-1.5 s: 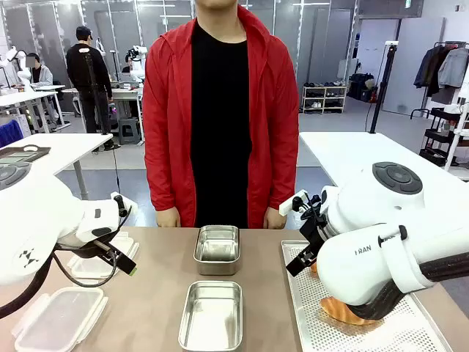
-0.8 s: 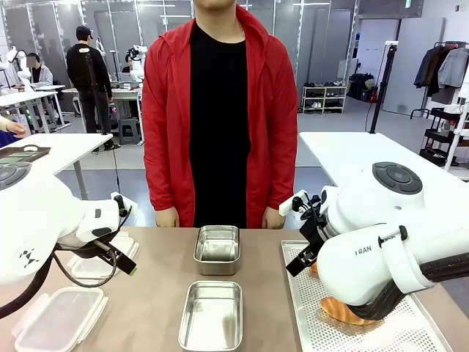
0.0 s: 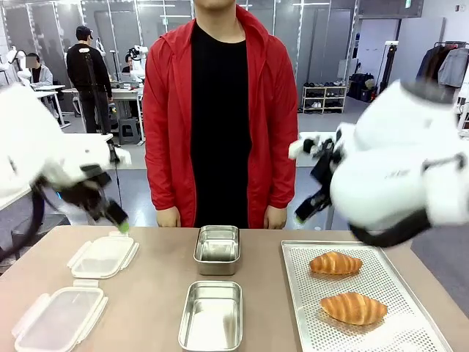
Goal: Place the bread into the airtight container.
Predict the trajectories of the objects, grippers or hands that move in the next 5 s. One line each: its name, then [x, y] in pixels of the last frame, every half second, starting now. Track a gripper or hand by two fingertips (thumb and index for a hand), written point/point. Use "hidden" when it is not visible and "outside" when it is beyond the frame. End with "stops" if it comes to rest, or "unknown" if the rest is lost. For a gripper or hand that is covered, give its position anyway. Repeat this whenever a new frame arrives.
robot's left gripper: [135, 244]/[112, 231] [71, 153]/[49, 143] outside outside stops
robot's right gripper: [324, 210]/[297, 227] [396, 153]/[364, 170] outside outside outside [413, 149]/[410, 184] [378, 213]/[387, 244] [363, 257]/[376, 289] [365, 265]/[381, 297] [366, 265]/[381, 297] [360, 279]/[375, 311]

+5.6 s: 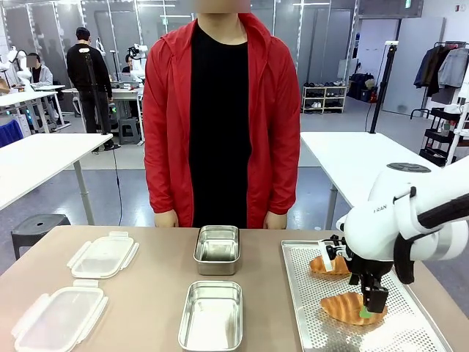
large golden croissant: [354, 308] [352, 307] [348, 304] [344, 296] [316, 287] [254, 282] [216, 284] [215, 288] [217, 294] [214, 306] [210, 314]
robot's right gripper: [355, 285]/[365, 315] [352, 294]/[359, 317] [351, 302]/[355, 313] [350, 299]/[353, 307] [328, 287]/[329, 292] [257, 283]/[256, 288] [219, 289]/[218, 294] [220, 287]/[218, 292] [219, 286]/[214, 289] [213, 304]/[207, 305] [221, 308]/[193, 314]

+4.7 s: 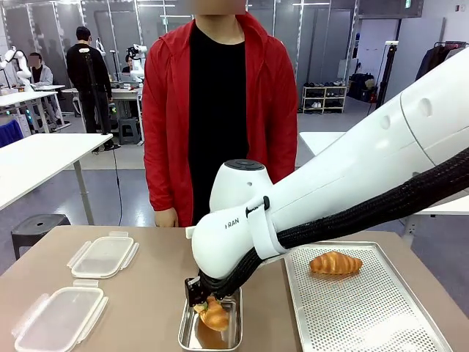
large golden croissant: [212, 312] [210, 315] [212, 323] stops
clear plastic snap lid: [60, 319] [60, 319] [60, 319] [60, 319] [60, 319] [60, 319] [60, 319] [60, 319] [60, 319] [60, 319] [127, 316]
hand on the left: [177, 227]/[171, 234] [176, 227]/[170, 234] [176, 227]/[170, 234] [177, 228]/[171, 235] [177, 228]/[171, 235] [177, 227]/[171, 234] [185, 225]/[179, 230] [193, 223]/[187, 226] [155, 230]/[149, 234] [112, 298]/[98, 297] [138, 310]/[123, 312]
hand on the right: outside outside outside outside outside outside outside [268, 227]/[274, 230] [272, 224]/[268, 233] [263, 259]/[257, 276] [252, 284]/[255, 303]
robot's right gripper: [213, 309]/[205, 310] [223, 307]/[189, 314] [228, 305]/[191, 314] [229, 304]/[192, 313] [229, 304]/[192, 313] [229, 304]/[192, 313] [243, 265]/[204, 278] [289, 215]/[257, 231] [363, 206]/[349, 230] [378, 213]/[363, 232] outside

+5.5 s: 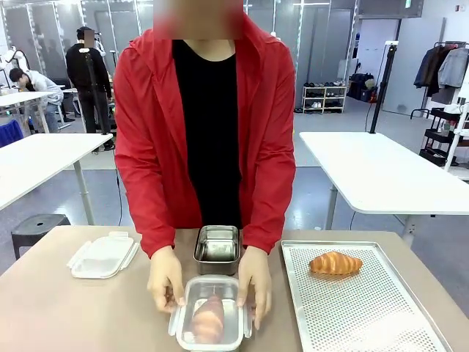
hand on the left: [182, 304]/[169, 311] [185, 305]/[176, 316] [192, 332]/[178, 339] [197, 351]/[182, 351] [167, 306]/[160, 315] [173, 270]/[168, 278] [190, 241]/[185, 244] [195, 223]/[190, 224] [184, 225]/[179, 225] [174, 226]/[169, 227] [171, 227]/[167, 228]
hand on the right: [240, 304]/[256, 325] [238, 301]/[250, 322] [221, 283]/[227, 306] [213, 277]/[213, 298] [288, 225]/[286, 238] [298, 217]/[299, 227] [289, 224]/[292, 232] [278, 229]/[283, 235] [266, 229]/[270, 235] [255, 229]/[260, 234] [254, 228]/[259, 234]
robot's right gripper: outside outside outside outside outside [448, 168]/[448, 197] [383, 178]/[398, 205] [367, 196]/[379, 221] [367, 196]/[379, 220] [347, 222]/[358, 245] [339, 229]/[348, 251]

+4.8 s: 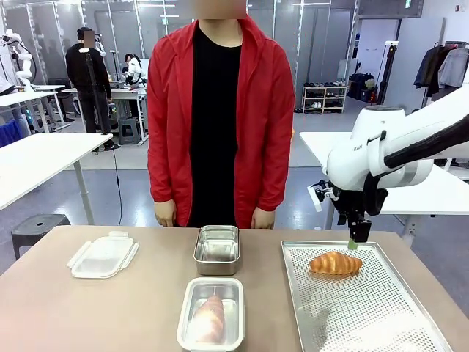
small golden croissant: [336, 263] [336, 263] [336, 263] [336, 263] [335, 262] [334, 247] [311, 229] [271, 223] [231, 224] [222, 225] [218, 230]
robot's right gripper: [342, 225]/[352, 247] [336, 237]/[345, 258] [335, 249]/[343, 269] [335, 255]/[342, 273] [335, 262]/[339, 270] [336, 253]/[339, 259] [320, 228]/[321, 233] [257, 220]/[257, 225] [228, 228]/[226, 233] [226, 227]/[224, 232] [220, 228]/[215, 231]

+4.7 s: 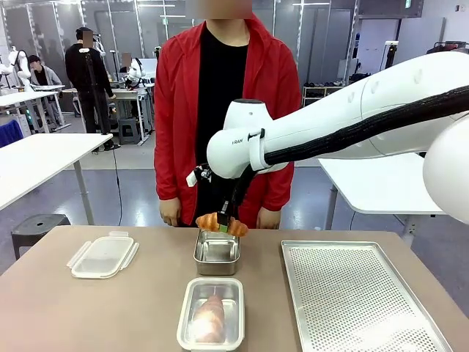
small golden croissant: [221, 224] [216, 233] [218, 239] [220, 245] [220, 249] stops
clear plastic snap lid: [103, 257] [103, 257] [103, 257] [103, 257] [103, 257] [103, 257] [103, 257] [103, 257] [103, 257] [103, 257] [152, 224]
hand on the left: [176, 225]/[171, 226] [177, 225]/[171, 225] [176, 225]/[171, 226] [175, 226]/[170, 227] [175, 226]/[170, 228] [174, 227]/[169, 228] [173, 227]/[168, 228] [172, 227]/[167, 228] [172, 224]/[168, 228] [143, 231]/[130, 233] [152, 205]/[142, 211]
hand on the right: [258, 228]/[263, 233] [259, 228]/[264, 234] [259, 228]/[264, 234] [259, 229]/[264, 235] [258, 229]/[263, 235] [257, 229]/[263, 235] [257, 229]/[262, 235] [255, 228]/[261, 234] [251, 227]/[256, 231] [232, 215]/[229, 221] [231, 202]/[227, 218]
robot's right gripper: [226, 227]/[224, 231] [220, 234]/[213, 237] [227, 240]/[216, 243] [230, 238]/[212, 242] [233, 237]/[208, 242] [232, 237]/[207, 242] [232, 237]/[207, 242] [231, 216]/[205, 221] [270, 167]/[243, 170] [377, 108]/[348, 111] outside/[439, 67]

